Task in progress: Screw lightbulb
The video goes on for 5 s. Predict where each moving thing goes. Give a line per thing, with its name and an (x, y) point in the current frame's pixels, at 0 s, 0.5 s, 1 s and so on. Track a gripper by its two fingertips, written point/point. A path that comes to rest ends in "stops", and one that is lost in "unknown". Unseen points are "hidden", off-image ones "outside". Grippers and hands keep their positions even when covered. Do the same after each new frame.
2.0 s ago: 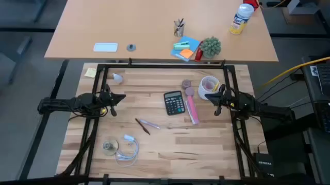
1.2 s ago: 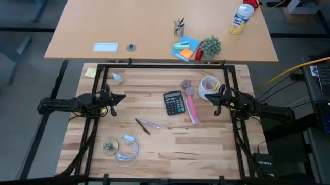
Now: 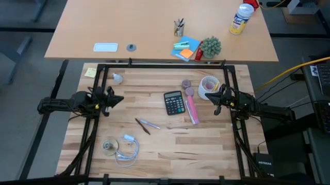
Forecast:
round metal lamp socket: (109, 146) (109, 146) (109, 146) (109, 146) (109, 146) (110, 147) (110, 147) (112, 146) (116, 142) (132, 131) (151, 117)
coiled white cable with plug: (127, 151) (127, 151) (127, 151) (127, 151) (127, 151) (127, 151) (128, 151) (128, 151) (132, 147) (150, 132) (165, 116)
black calculator: (174, 103) (174, 103) (174, 103) (174, 103) (174, 103) (174, 103) (174, 103) (174, 103) (174, 103) (174, 103) (177, 97)
robot's left gripper: (124, 98)/(124, 98) (116, 105)/(116, 105) (129, 119)/(129, 119) (118, 144)/(118, 144) (109, 150)/(112, 150) (109, 150)/(113, 150) (111, 151)/(115, 151) (110, 144)/(115, 144) (117, 142)/(121, 142) (132, 136)/(135, 135) (149, 112)/(151, 111)

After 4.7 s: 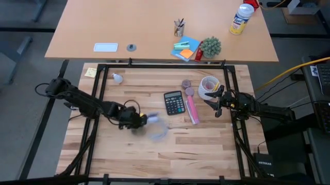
round metal lamp socket: (138, 127) (160, 110) (165, 107) stops
coiled white cable with plug: (157, 126) (171, 109) (174, 107) (176, 108) (179, 110) (181, 112) stops
lilac pen: (150, 116) hidden hidden hidden hidden (151, 101) stops
black calculator: (174, 103) (179, 93) (181, 90) stops
small round purple container: (189, 91) (194, 87) (196, 84) stops
robot's left gripper: (139, 126)/(142, 125) (159, 107)/(160, 107) (165, 108)/(166, 108) (165, 109)/(166, 110) (165, 108)/(168, 109) (163, 107)/(165, 109) (156, 99)/(159, 100) (135, 77)/(139, 78) (122, 72)/(126, 72) (113, 72)/(117, 71) (113, 72)/(117, 71)

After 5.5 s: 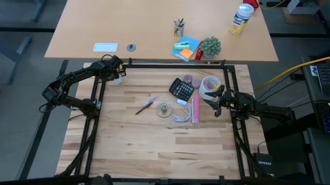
robot's left gripper: (112, 77)/(114, 77) (113, 77)/(113, 77) (115, 80)/(115, 80) (124, 71)/(124, 71) (126, 71)/(127, 71) (117, 73)/(117, 73) (120, 75)/(120, 75) (120, 79)/(122, 80) (118, 77)/(122, 78) (117, 72)/(121, 73) (113, 71)/(117, 72)

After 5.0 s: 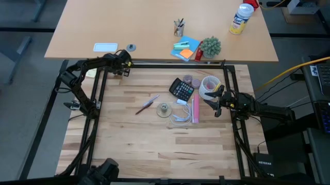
robot's left gripper: (113, 71)/(117, 72) (116, 71)/(120, 73) (121, 73)/(125, 74) (130, 68)/(134, 69) (131, 70)/(135, 72) (129, 70)/(133, 72) (120, 75)/(123, 77) (120, 77)/(122, 81) (118, 77)/(121, 81) stops

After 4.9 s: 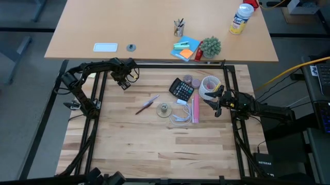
robot's left gripper: (116, 79)/(119, 82) (117, 78)/(120, 81) (117, 76)/(120, 79) (117, 73)/(120, 75) (121, 75)/(124, 77) (121, 76)/(124, 78) (122, 75)/(125, 77) (119, 73)/(126, 77) (119, 73)/(126, 77) (121, 71)/(127, 76) (122, 72)/(128, 77)

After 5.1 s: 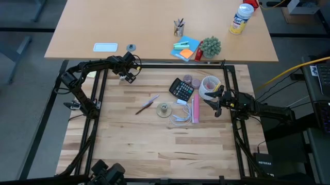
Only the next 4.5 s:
white lightbulb: (124, 76) (124, 76) hidden hidden hidden (140, 65) (146, 67) (152, 81) (150, 96) (155, 104)
robot's left gripper: (122, 72)/(128, 76) (122, 74)/(127, 79) (124, 73)/(129, 78) (125, 75)/(129, 77) (128, 77)/(132, 79) (134, 72)/(138, 74) (143, 69)/(147, 71) (152, 84)/(156, 87) (149, 98)/(153, 101) (156, 105)/(160, 108)

